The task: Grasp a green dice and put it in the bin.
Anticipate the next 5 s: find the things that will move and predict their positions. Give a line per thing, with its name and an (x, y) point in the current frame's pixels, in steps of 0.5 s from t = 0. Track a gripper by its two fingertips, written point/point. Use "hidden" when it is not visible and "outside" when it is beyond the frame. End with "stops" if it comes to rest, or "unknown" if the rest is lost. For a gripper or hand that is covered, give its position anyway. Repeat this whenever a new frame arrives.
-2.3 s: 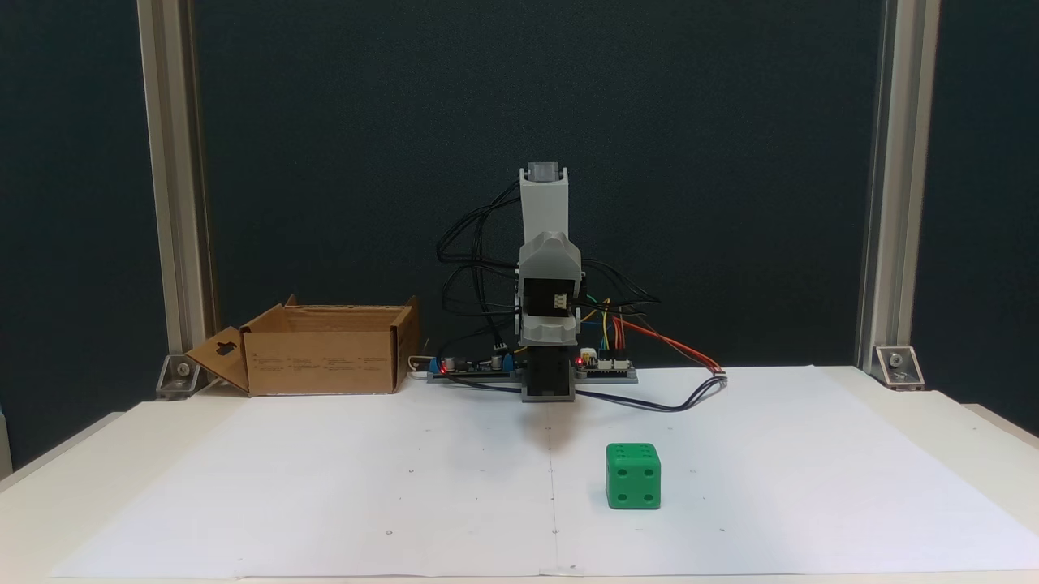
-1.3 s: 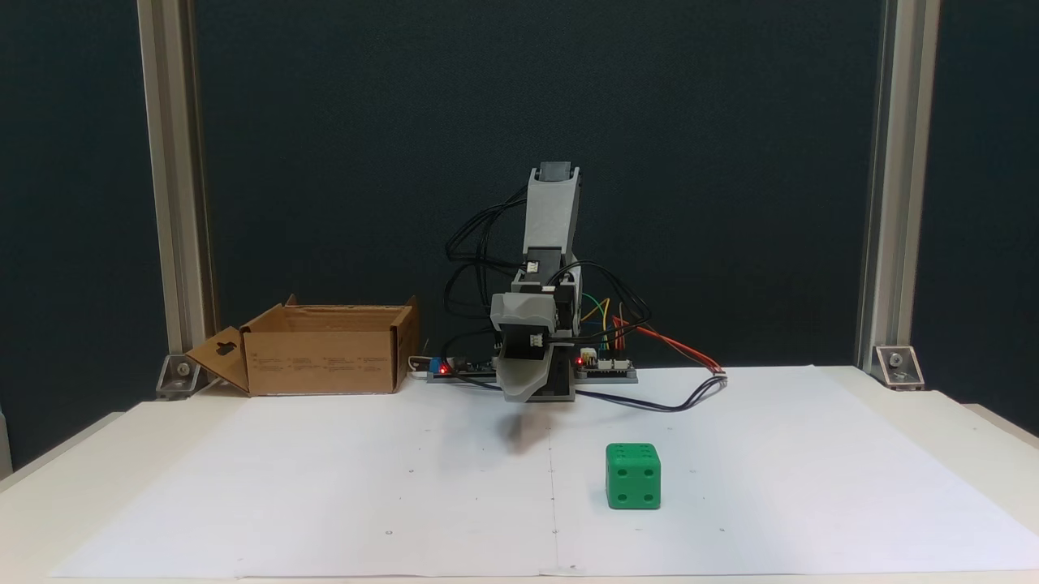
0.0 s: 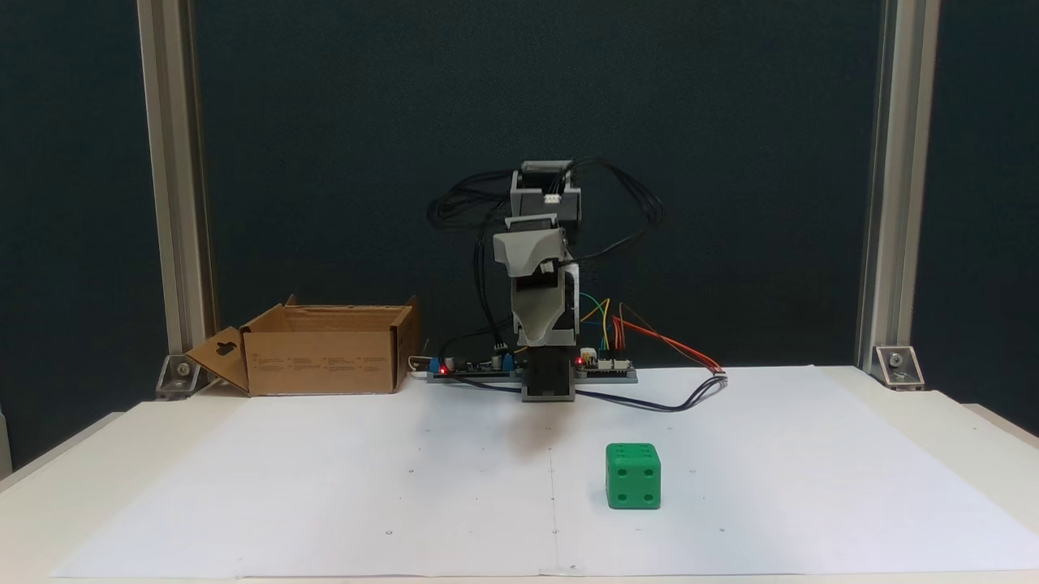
gripper: (525, 265)/(539, 319) (531, 257)/(545, 296) (564, 292)/(569, 309) (613, 325)/(612, 334) (617, 356)/(616, 357) (626, 365)/(623, 363) (627, 399)/(625, 389) (640, 414)/(638, 402) (645, 427)/(643, 415) (641, 460)/(639, 438) (641, 483)/(639, 455)

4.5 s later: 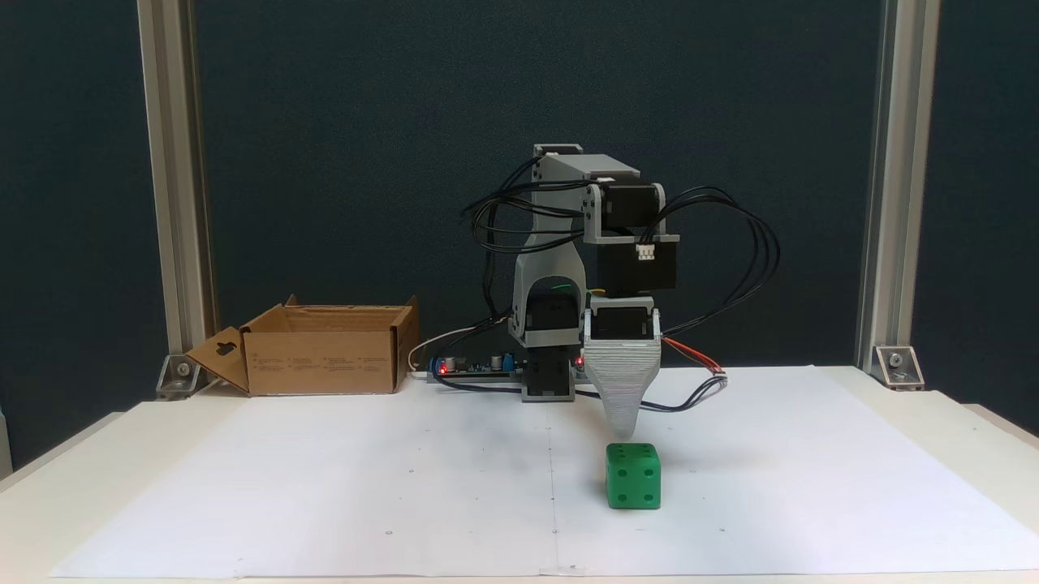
green dice: (633, 475) (633, 475) (633, 475) (633, 475) (633, 475) (633, 475) (633, 475) (632, 473) (611, 412) (545, 324) (438, 278)
gripper: (641, 460)/(639, 438) (641, 483)/(639, 455) (648, 499)/(645, 473) (651, 505)/(647, 477) (649, 525)/(646, 493) (648, 531)/(645, 498) (644, 531)/(642, 499) (642, 523)/(641, 506) (631, 481)/(631, 469) (578, 353)/(587, 359) (375, 294)/(404, 305)

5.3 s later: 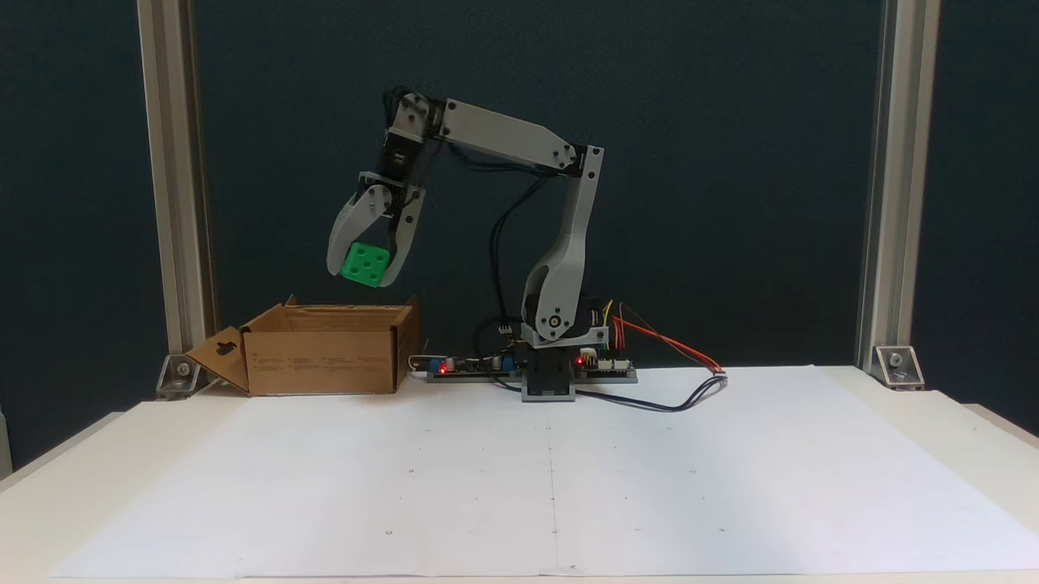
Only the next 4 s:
green dice: (365, 264) (326, 300) hidden hidden hidden hidden hidden hidden hidden
gripper: (324, 271)/(351, 281) (298, 299)/(321, 309) (280, 311)/(321, 325) (239, 171)/(279, 220) (483, 156)/(495, 226) (566, 219)/(564, 287) (545, 270)/(545, 338) (545, 252)/(545, 321) (545, 208)/(544, 275)

